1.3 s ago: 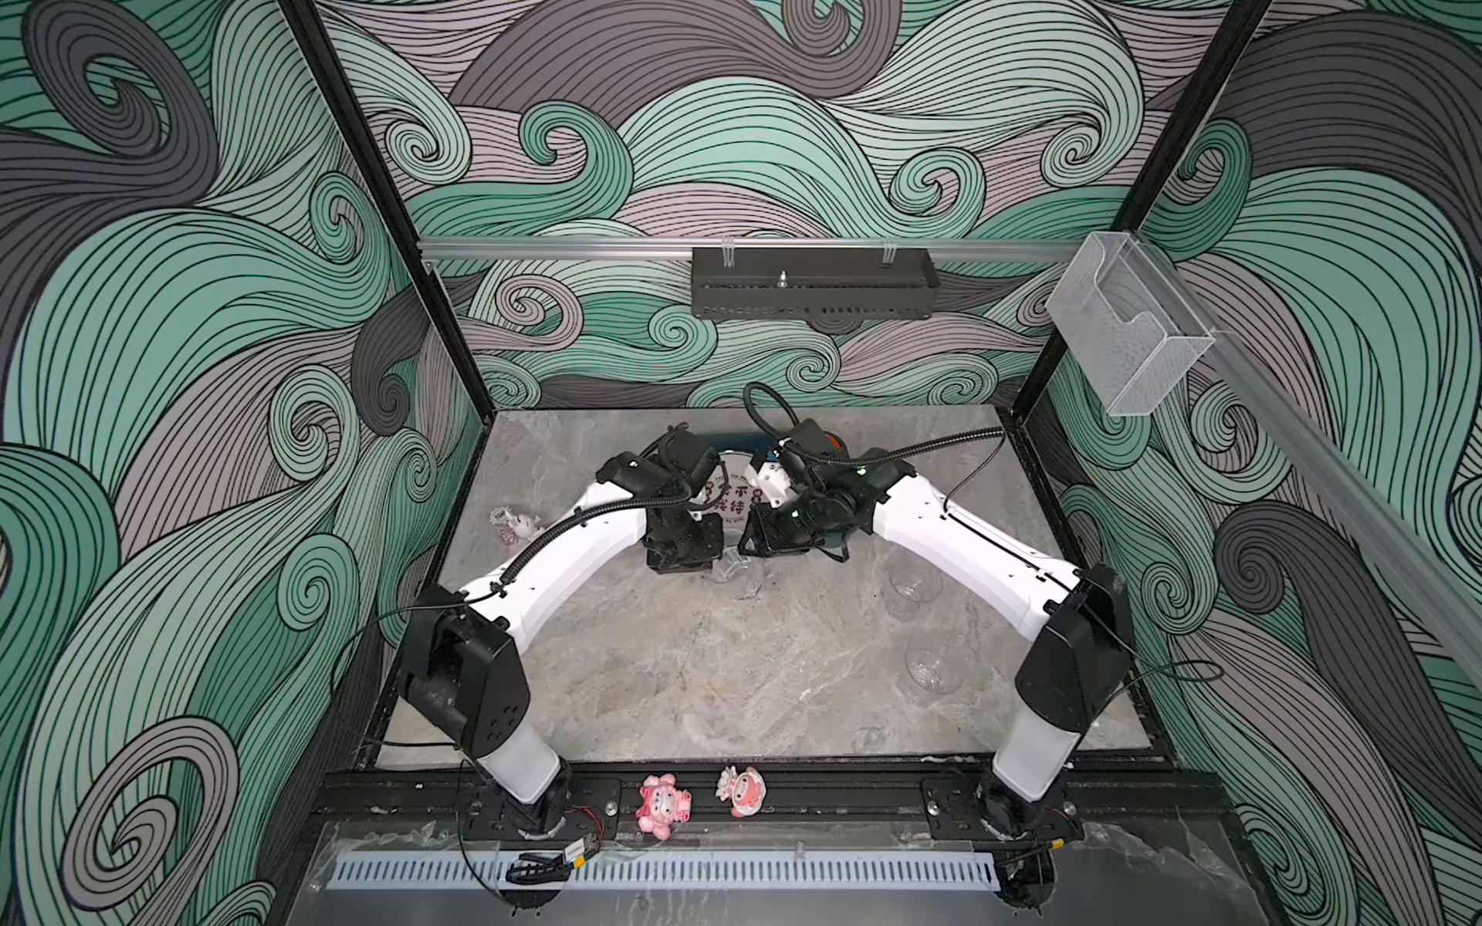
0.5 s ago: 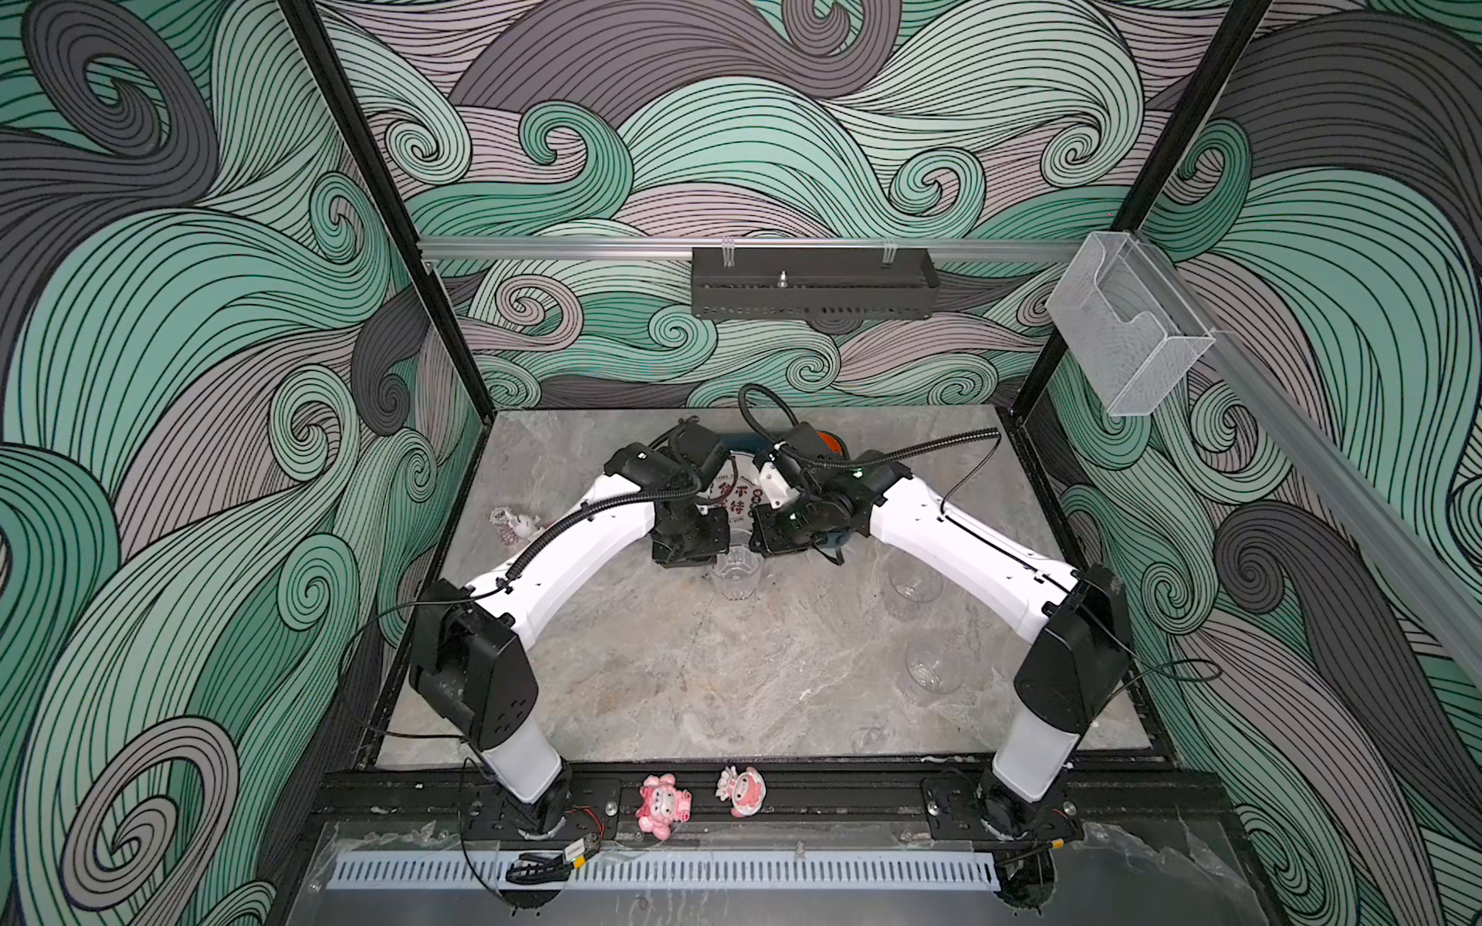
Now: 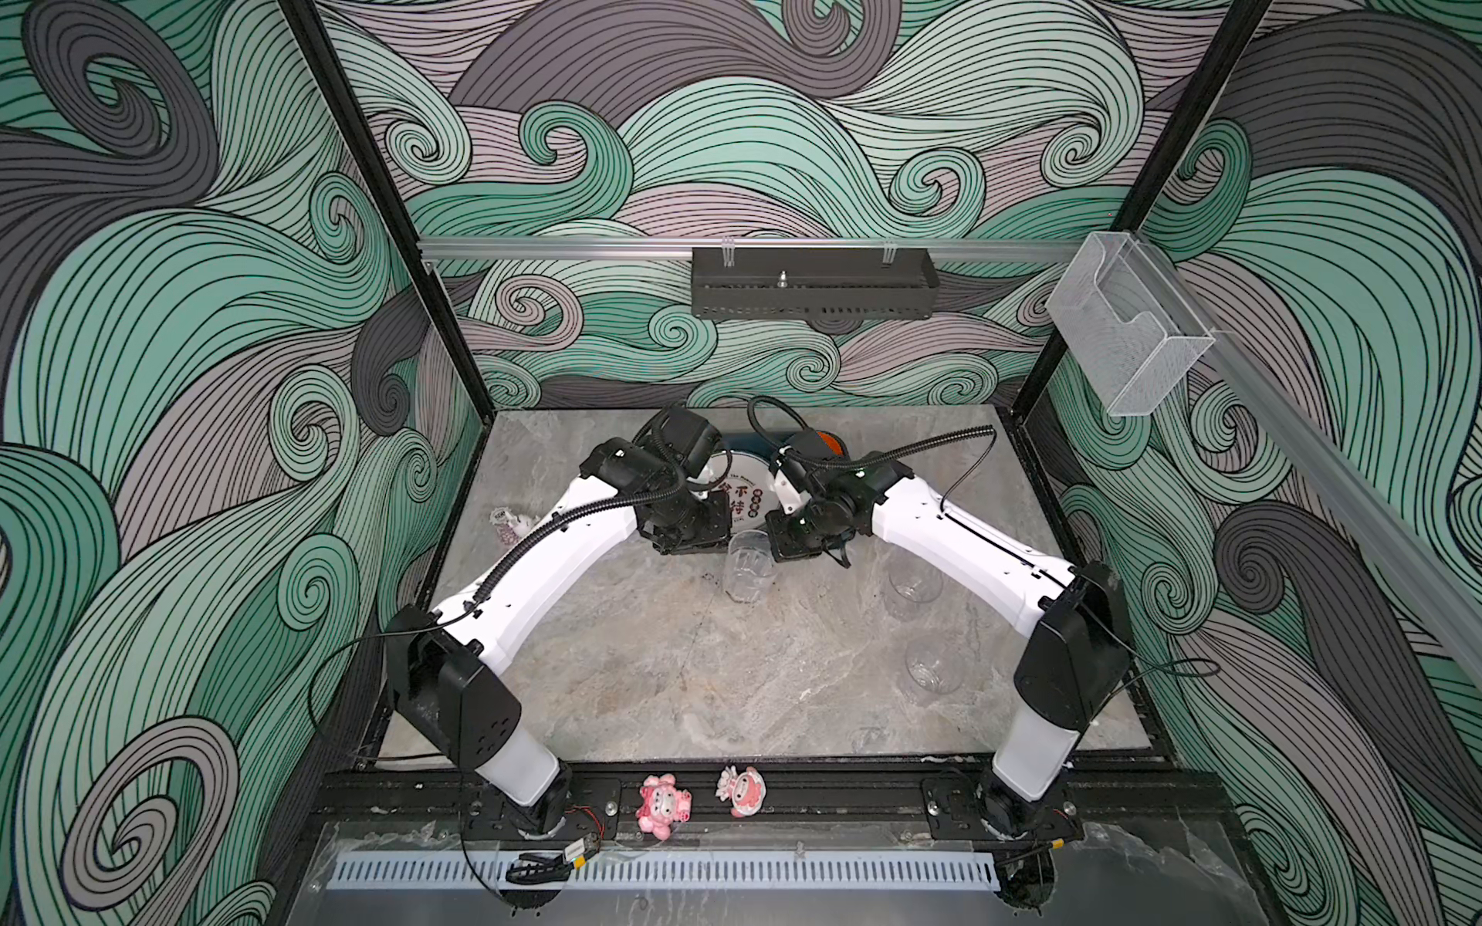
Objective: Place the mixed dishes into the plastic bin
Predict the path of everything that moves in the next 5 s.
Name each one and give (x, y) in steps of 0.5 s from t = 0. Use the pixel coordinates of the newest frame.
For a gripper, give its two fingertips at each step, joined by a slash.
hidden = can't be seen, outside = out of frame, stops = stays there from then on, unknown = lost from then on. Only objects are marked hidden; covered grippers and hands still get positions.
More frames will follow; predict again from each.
clear plastic cup: (748, 567) (773, 542) (797, 518) (822, 493) (820, 498) (817, 503) stops
robot's left gripper: (717, 545)/(727, 543) (704, 546)/(731, 541) (690, 552)/(723, 547) (674, 565)/(711, 558) (667, 572)/(703, 563) (668, 573)/(705, 563) (671, 574)/(707, 563) (672, 579)/(707, 568) (672, 579)/(708, 568) (672, 585)/(707, 574) (681, 592)/(714, 581)
robot's right gripper: (775, 551)/(777, 551) (799, 533)/(801, 533) (834, 510)/(835, 510) (851, 487)/(852, 487) (849, 487)/(851, 487) (846, 491)/(847, 492) (845, 491)/(847, 491) (844, 496)/(845, 496) (840, 500)/(847, 501) (842, 493)/(855, 494) (859, 500)/(876, 502)

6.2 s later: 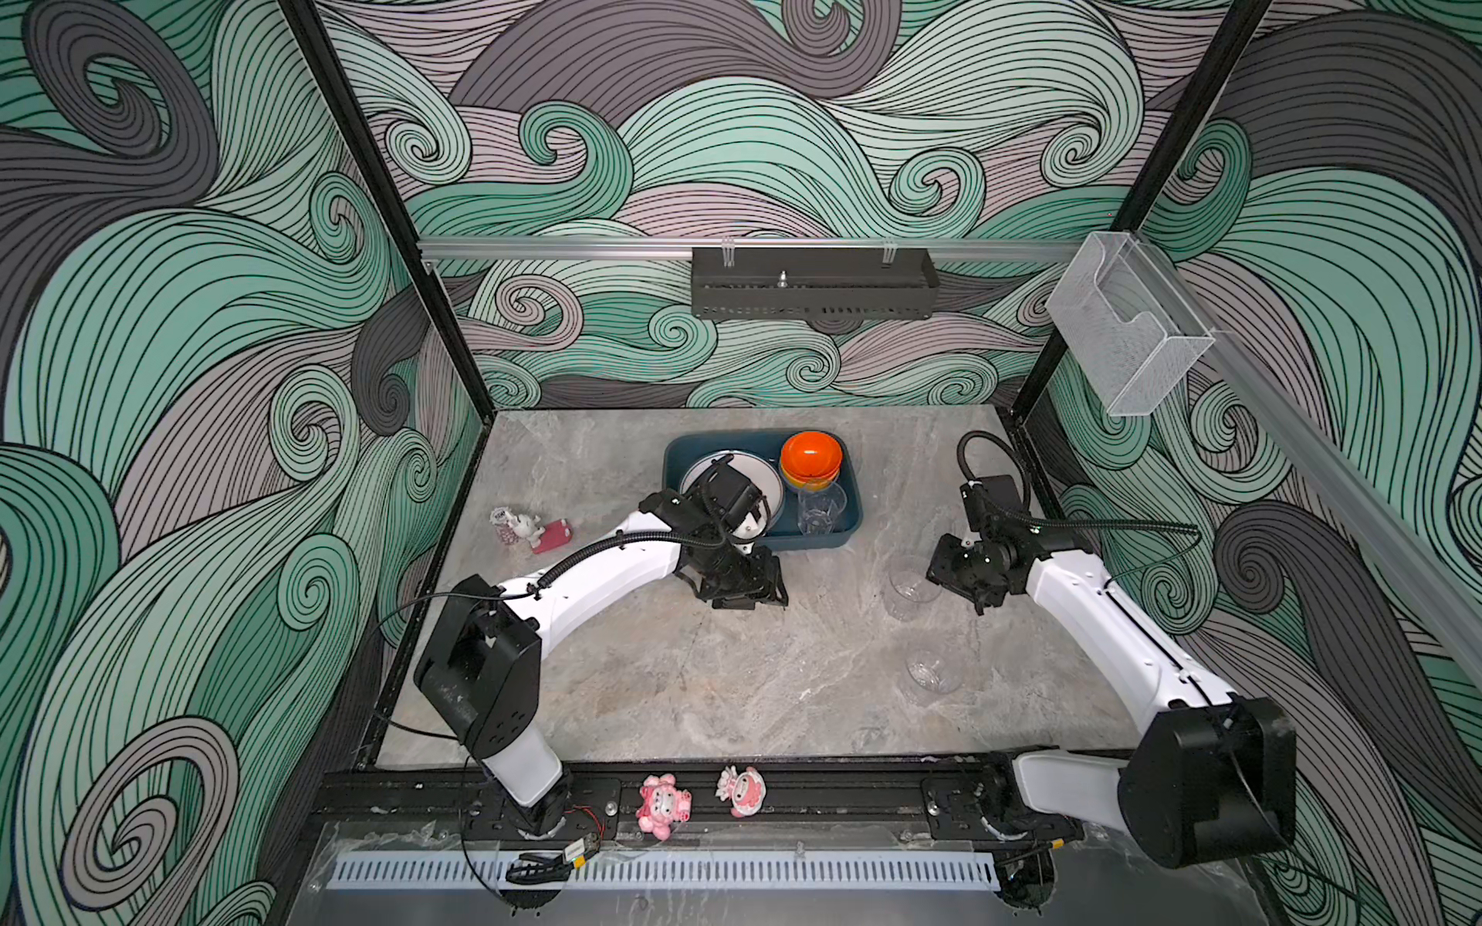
clear plastic cup: (910, 586) (910, 586) (910, 586) (910, 586) (909, 577) (908, 564) (908, 521) (872, 501) (851, 492) (830, 482) (825, 488)
robot's left gripper: (756, 607)/(787, 603) (764, 613)/(794, 613) (763, 614)/(793, 614) (763, 615)/(792, 614) (761, 617)/(791, 617) (750, 612)/(782, 612) (720, 594)/(754, 590) (695, 585)/(728, 577) (683, 590)/(715, 581) stops
robot's right gripper: (930, 572)/(955, 585) (928, 580)/(950, 592) (926, 589)/(944, 599) (928, 592)/(938, 598) (933, 594)/(934, 595) (938, 571)/(940, 572) (930, 536)/(931, 537) (901, 510)/(902, 511) (871, 488)/(873, 489) (862, 481)/(863, 481) (857, 483)/(858, 483)

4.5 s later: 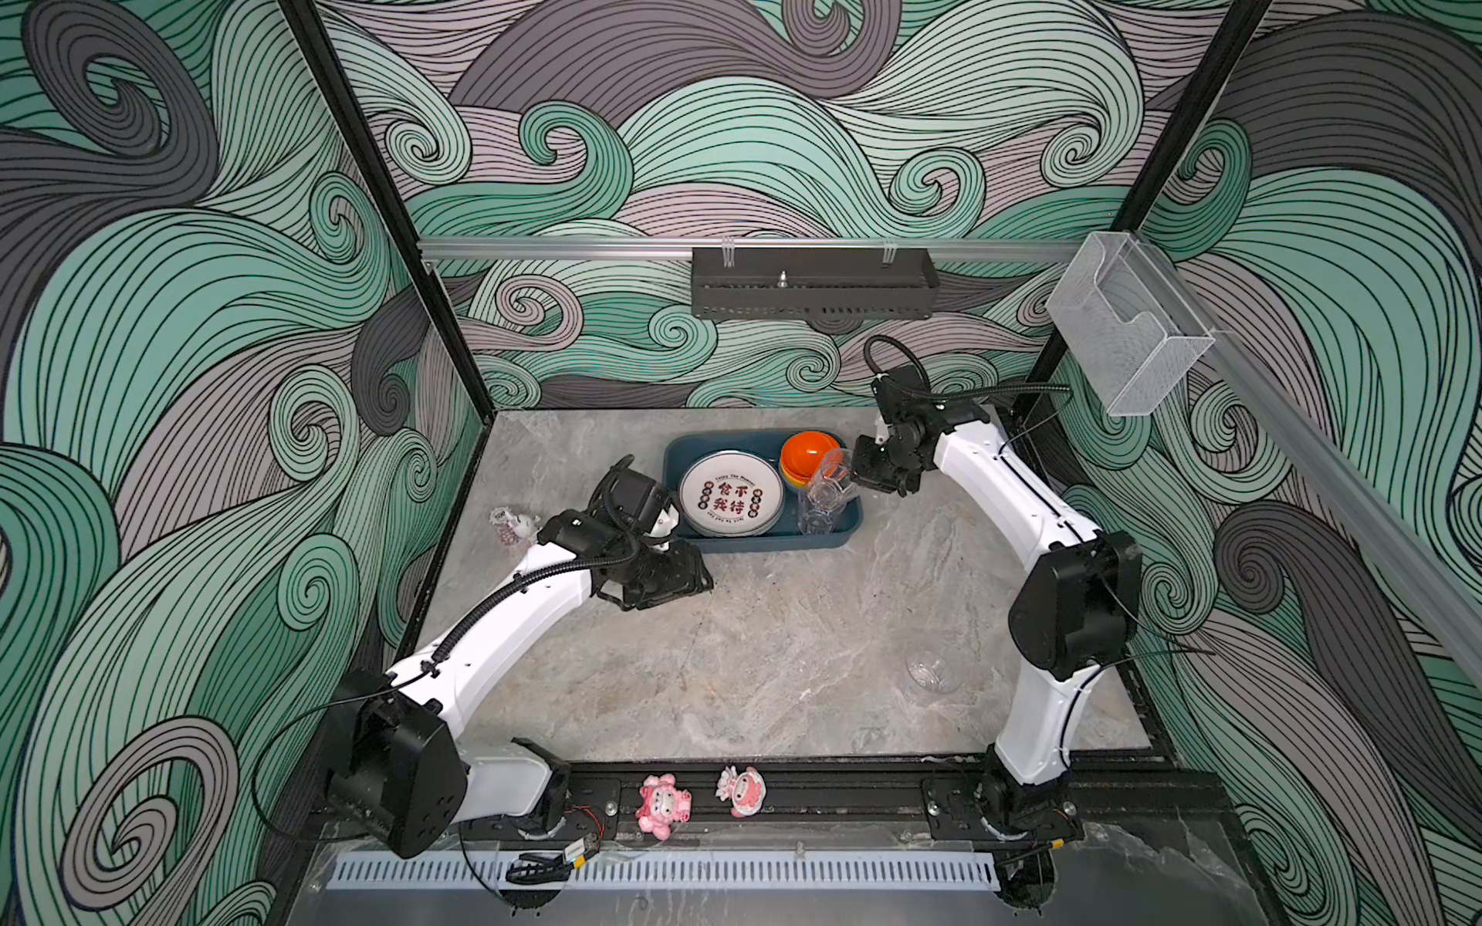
robot's left gripper: (679, 594)/(711, 584) (678, 599)/(710, 588) (677, 601)/(708, 591) (677, 601)/(708, 590) (684, 600)/(714, 588) (705, 599)/(734, 589) (742, 609)/(771, 605) (762, 622)/(791, 624) stops
robot's right gripper: (861, 482)/(863, 482) (856, 483)/(857, 483) (851, 488)/(853, 488) (844, 485)/(851, 486) (852, 478)/(864, 480) (871, 519)/(889, 522) (909, 569)/(932, 576) (939, 627)/(965, 639) (956, 653)/(982, 666) (954, 666)/(976, 677) (951, 667)/(963, 674)

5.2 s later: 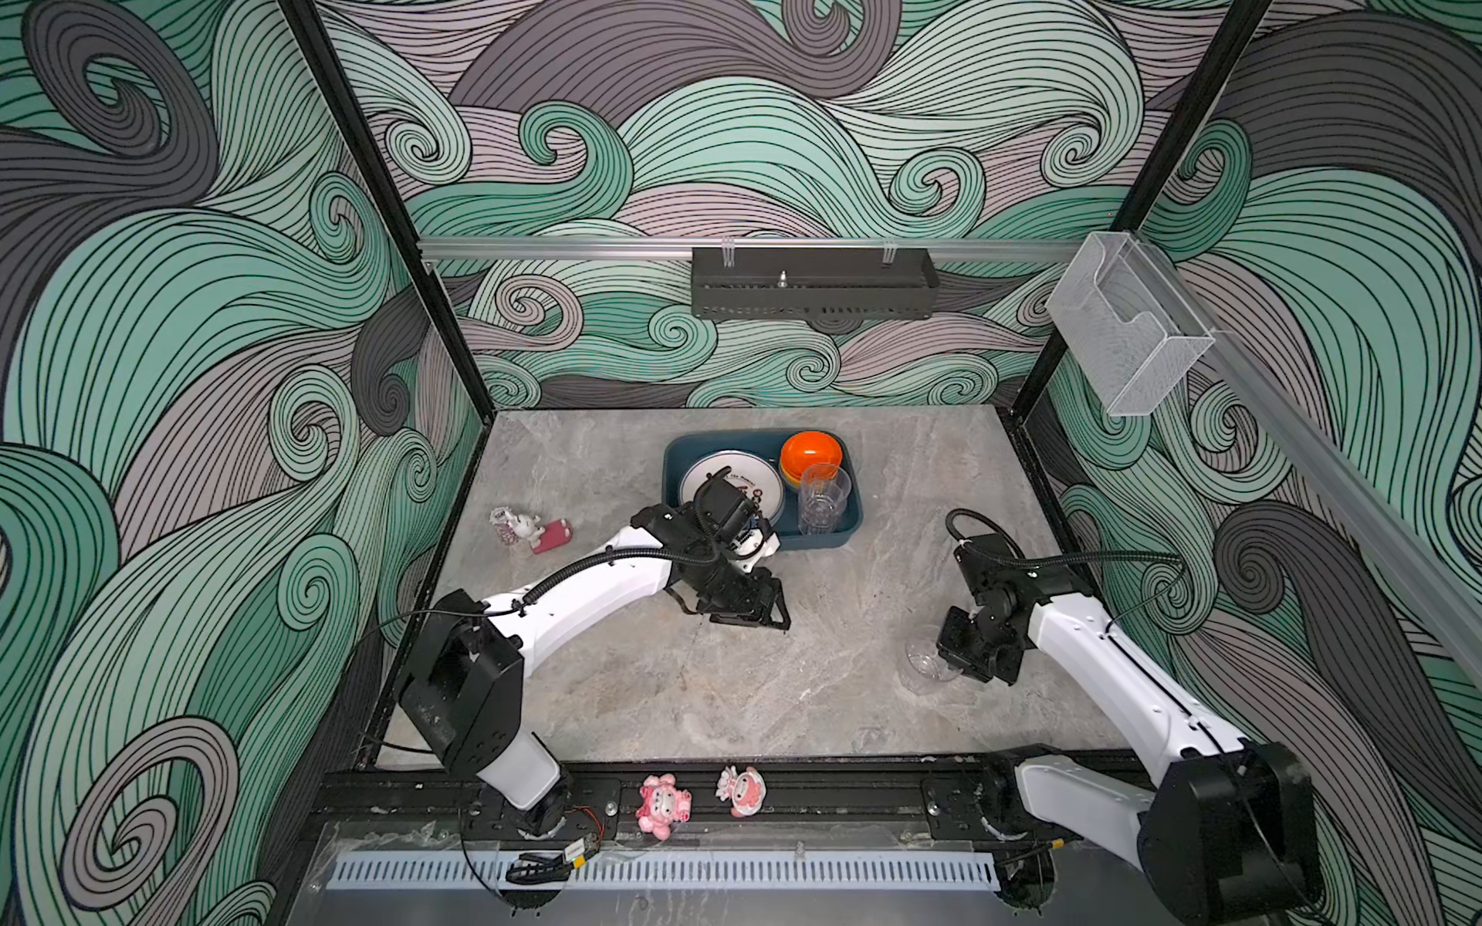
clear plastic cup: (929, 662) (922, 647) (915, 616) (907, 555) (890, 505) (861, 475) (834, 464) (828, 468) (827, 473) stops
robot's left gripper: (760, 624)/(789, 626) (757, 624)/(787, 626) (736, 602)/(767, 604) (700, 589)/(731, 586) (669, 578)/(701, 570) (647, 576)/(680, 564) (641, 578)/(673, 565) stops
robot's right gripper: (952, 666)/(959, 670) (953, 661)/(954, 662) (946, 627)/(947, 628) (930, 577)/(932, 578) (918, 518)/(920, 518) (895, 480)/(896, 480) (864, 467)/(866, 467) (860, 467)/(861, 467) (859, 473)/(861, 474) stops

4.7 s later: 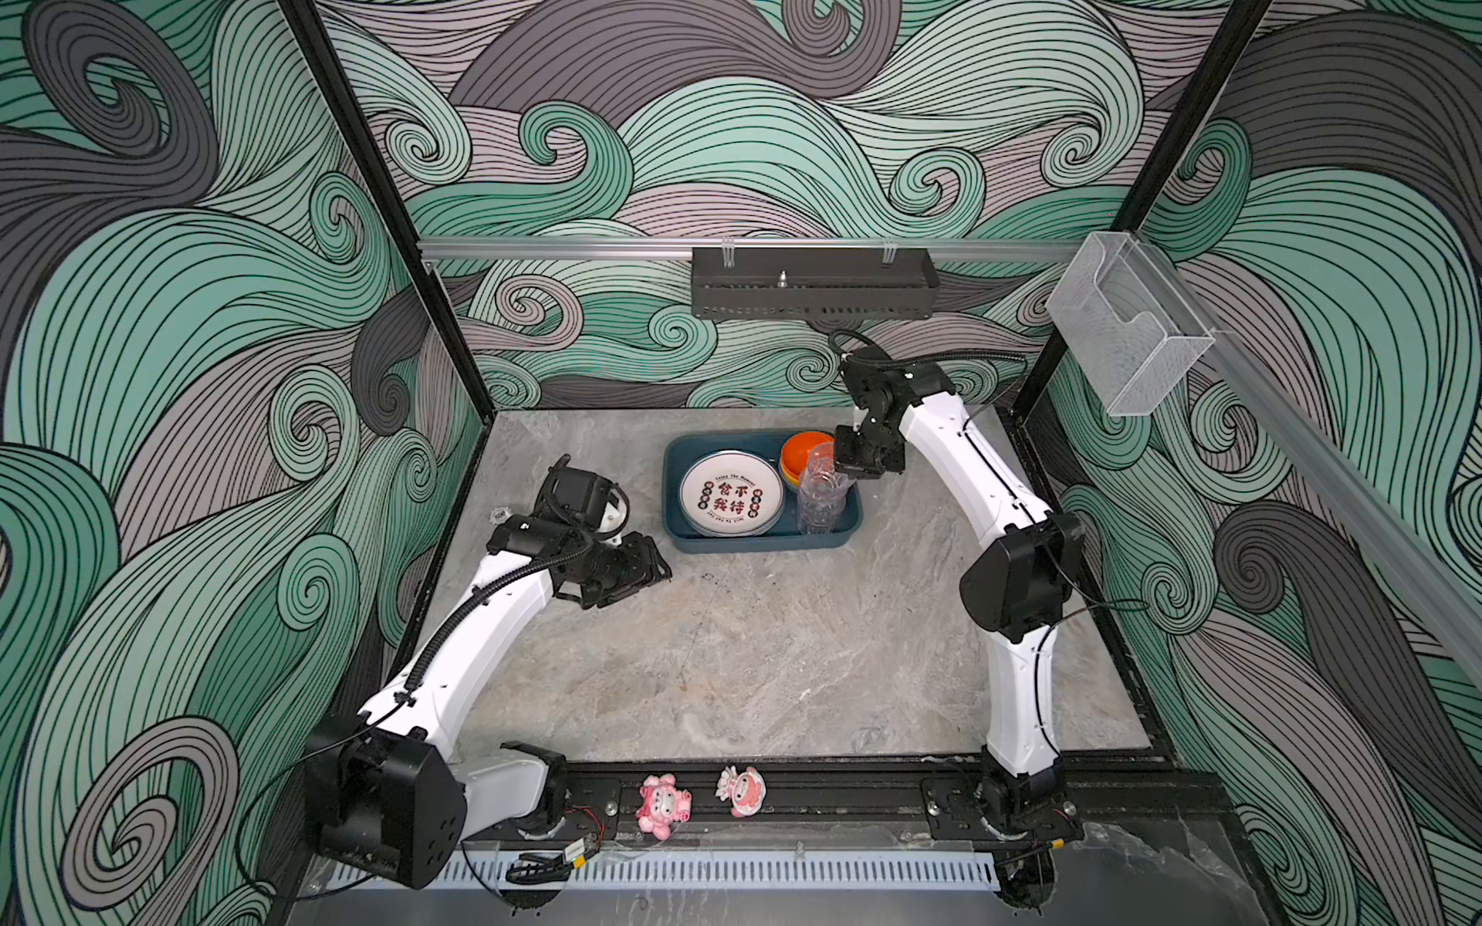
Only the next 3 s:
robot's left gripper: (639, 588)/(670, 573) (638, 588)/(669, 572) (623, 581)/(665, 561) (579, 529)/(636, 508) (517, 524)/(577, 504) (506, 565)/(561, 546) (526, 554)/(580, 541)
robot's right gripper: (853, 475)/(854, 476) (846, 465)/(857, 467) (851, 454)/(872, 456) (864, 463)/(924, 471) (921, 513)/(981, 523) (953, 524)/(1013, 538) (932, 535)/(987, 542)

